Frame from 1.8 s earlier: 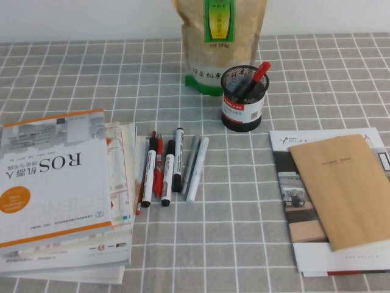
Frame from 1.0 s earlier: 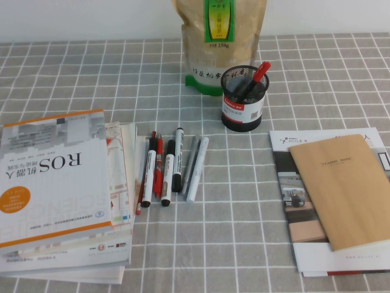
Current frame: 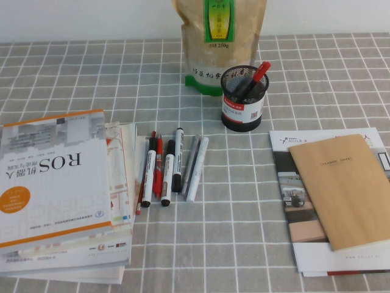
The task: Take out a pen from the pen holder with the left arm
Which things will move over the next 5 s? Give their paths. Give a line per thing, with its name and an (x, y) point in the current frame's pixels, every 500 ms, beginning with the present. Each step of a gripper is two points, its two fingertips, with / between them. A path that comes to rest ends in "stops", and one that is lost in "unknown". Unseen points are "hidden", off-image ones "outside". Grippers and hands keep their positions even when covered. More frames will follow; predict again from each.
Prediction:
robot's left gripper: outside outside outside outside outside (36, 133)/(36, 133) (158, 103)/(158, 103) (162, 67)/(162, 67) (225, 46)/(225, 46) (243, 29)/(265, 39) (266, 39)/(289, 53)

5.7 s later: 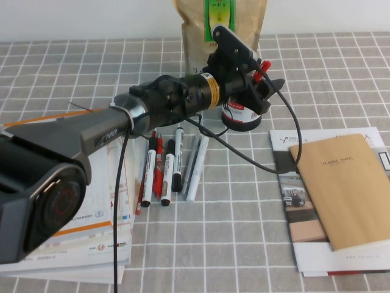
robot's left gripper: (264, 67)/(283, 84) (266, 70)/(280, 82) (238, 55)/(253, 65) (244, 59)/(258, 70) (249, 70)/(263, 81) (230, 33)/(247, 40) (221, 52)/(235, 56) (196, 43)/(209, 47) (155, 19)/(167, 24) (164, 78)/(177, 82) (208, 80)/(231, 86)

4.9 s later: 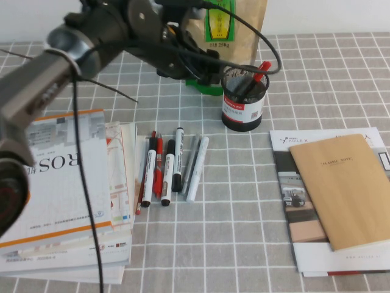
black mesh pen holder: (244, 98) (244, 98) (244, 99) (236, 105) (205, 100) (175, 97) (154, 99) (152, 100) stops
black pen with red cap: (247, 89) (247, 89) (248, 89) (240, 105) (211, 99) (182, 95) (161, 96) stops
robot's left gripper: (201, 78)/(225, 84) (225, 78)/(248, 82) (225, 89)/(242, 91) (227, 88)/(229, 88) (201, 72)/(203, 73) (163, 77)/(164, 78) (143, 87)/(144, 87) (129, 93)/(153, 93) (120, 49)/(148, 59) (150, 50)/(176, 64) (157, 66)/(179, 82)

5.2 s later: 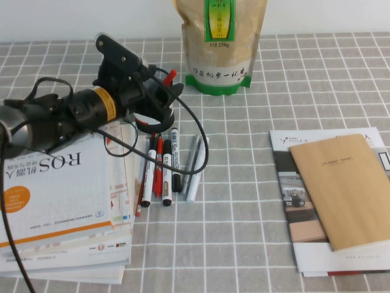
black pen with red cap: (159, 95) (159, 95) (159, 95) (156, 89) (155, 86) (155, 87) (155, 87) (155, 86) (152, 75) (133, 37) (137, 86)
robot's left gripper: (160, 74)/(181, 89) (165, 66)/(184, 79) (173, 73)/(182, 79) (181, 57)/(181, 58) (163, 47)/(170, 51) (152, 57)/(178, 66) (155, 53)/(180, 63) (161, 61)/(175, 66) (165, 48)/(171, 51) outside (151, 21)/(159, 22)

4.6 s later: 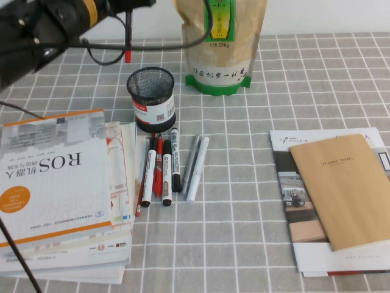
black pen with red cap: (129, 28) (139, 101) (149, 161) (160, 172) stops
robot's left gripper: outside (154, 55)/(161, 57) (151, 127)/(158, 128) (158, 139)/(165, 139) (151, 131)/(166, 130) (123, 125)/(123, 125) (75, 153)/(76, 153) (62, 197)/(62, 198) outside outside outside

